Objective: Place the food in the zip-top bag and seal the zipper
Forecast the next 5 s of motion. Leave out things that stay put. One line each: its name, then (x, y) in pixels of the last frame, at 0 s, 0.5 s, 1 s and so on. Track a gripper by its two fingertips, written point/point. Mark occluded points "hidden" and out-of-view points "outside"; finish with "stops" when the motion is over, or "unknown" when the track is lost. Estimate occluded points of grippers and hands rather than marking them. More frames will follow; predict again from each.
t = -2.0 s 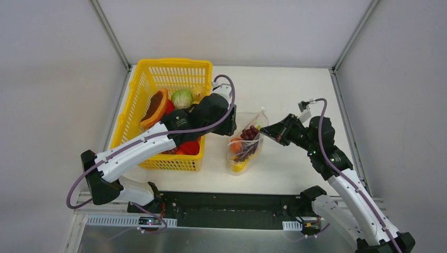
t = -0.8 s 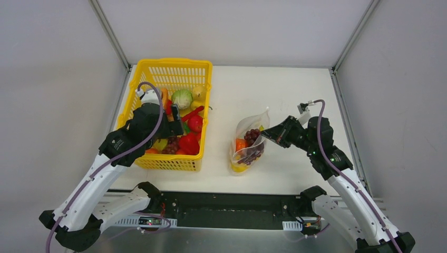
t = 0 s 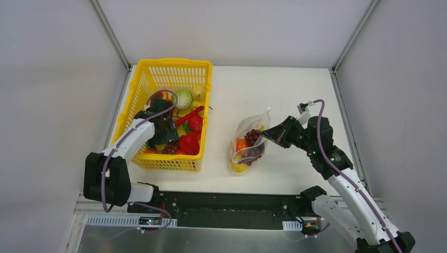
clear zip-top bag: (249, 143) (249, 143) (249, 143) (249, 143) (247, 142) (244, 140) (239, 138) (238, 139) (239, 140) (240, 140) (246, 143)
red grape bunch: (170, 146) (165, 144) (170, 136) (170, 125) (179, 123) (188, 122) (209, 116) (225, 107) (237, 110) (238, 125) (234, 135)
robot's left gripper: (156, 147)/(173, 142) (165, 142)/(165, 142) (164, 133)/(164, 133) (162, 124)/(163, 124) (172, 121)/(172, 121) (182, 117)/(182, 117) (203, 110)/(203, 110) (220, 103)/(220, 103) (232, 108)/(232, 107) (229, 120)/(230, 119) (226, 119)/(239, 118)
robot's right gripper: (262, 132)/(262, 132) (263, 133)/(263, 133) (263, 133)/(263, 133) (263, 134)/(263, 134) (261, 132)/(261, 132) (254, 126)/(254, 126) (248, 122)/(248, 122) (248, 122)/(248, 122) (249, 123)/(249, 123) stops

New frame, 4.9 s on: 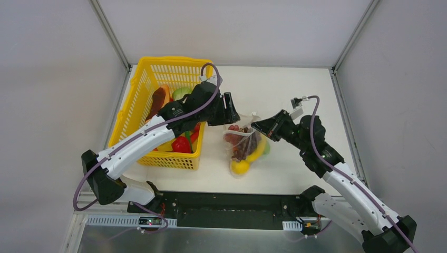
red grape bunch: (234, 135) (237, 135) (240, 136) (241, 136) (241, 136) (244, 134) (247, 133) (246, 132) (245, 136) (244, 141) (241, 140)
robot's left gripper: (227, 119)/(239, 118) (216, 121)/(231, 123) (225, 123)/(239, 125) (230, 128)/(236, 129) (235, 130)/(236, 130) (242, 128)/(242, 128) (241, 129)/(241, 130) (241, 124)/(241, 124) (228, 128)/(229, 129) (222, 116)/(241, 122) (162, 120)/(186, 120)
robot's right gripper: (252, 123)/(252, 123) (255, 128)/(255, 128) (256, 128)/(256, 128) (256, 128)/(256, 128) (257, 128)/(257, 128) (261, 126)/(261, 126) (261, 125)/(261, 125) (261, 124)/(261, 124) (263, 135)/(263, 135) (260, 138)/(260, 138) (258, 136)/(258, 136)

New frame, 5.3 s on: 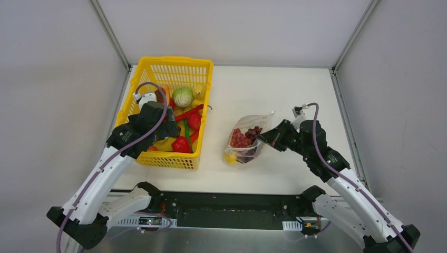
robot's left gripper: (149, 132)/(172, 127) (149, 141)/(168, 132) (155, 139)/(172, 132) (165, 138)/(170, 136) (163, 131)/(164, 131) (156, 138)/(171, 130) (159, 142)/(175, 134) (151, 136)/(171, 128) (152, 147)/(170, 142) (154, 148)/(164, 146) (154, 149)/(169, 146)

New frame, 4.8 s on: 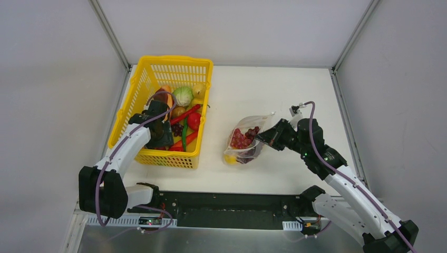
purple sweet potato: (160, 147) hidden hidden (163, 134) (186, 123) (229, 118) (245, 128) (248, 133) (241, 131) stops
robot's left gripper: (155, 149)/(168, 146) (156, 149)/(164, 148) (154, 145)/(161, 143) (153, 126)/(161, 125) (180, 114)/(186, 114) (230, 113)/(234, 115) (246, 122)/(251, 125) (240, 120)/(254, 126) (222, 111)/(241, 119) (151, 131)/(175, 130) (165, 145)/(186, 144)

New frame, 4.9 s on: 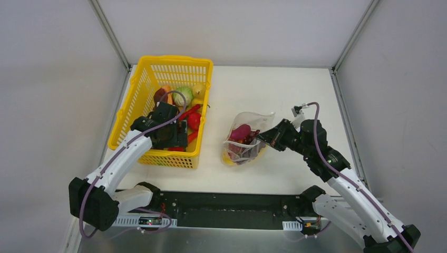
red bell pepper: (175, 150) (175, 150) (173, 149) (171, 147) (176, 147) (178, 147) (178, 147) (177, 145) (187, 126) (231, 117) (252, 126)
robot's left gripper: (164, 146)/(185, 145) (165, 147)/(186, 146) (167, 152)/(182, 153) (166, 145)/(180, 145) (171, 143)/(185, 142) (171, 136)/(185, 135) (174, 148)/(189, 146) (172, 144)/(186, 143) (176, 122)/(190, 121) (229, 111)/(241, 114) (247, 117)/(259, 122)

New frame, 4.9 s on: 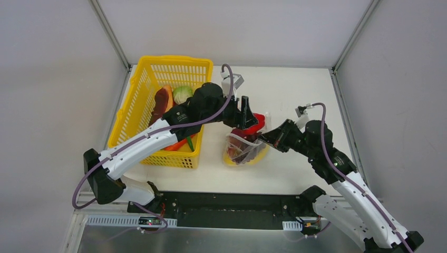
red bell pepper: (252, 124) (250, 131) (245, 140) stops
robot's left gripper: (246, 116)/(258, 121) (246, 122)/(258, 128) (246, 128)/(260, 137) (224, 119)/(240, 132) (222, 133)/(235, 147) (233, 140)/(234, 142) (229, 137)/(229, 137) (227, 135)/(227, 136) stops
robot's right gripper: (259, 136)/(259, 136) (259, 137)/(259, 137) (258, 137)/(258, 137) (258, 137)/(258, 137) (258, 137)/(258, 137) (259, 136)/(259, 136) (265, 125)/(273, 126) (291, 107)/(301, 110) (295, 104)/(304, 106) (284, 125)/(292, 116) (280, 136)/(283, 125)

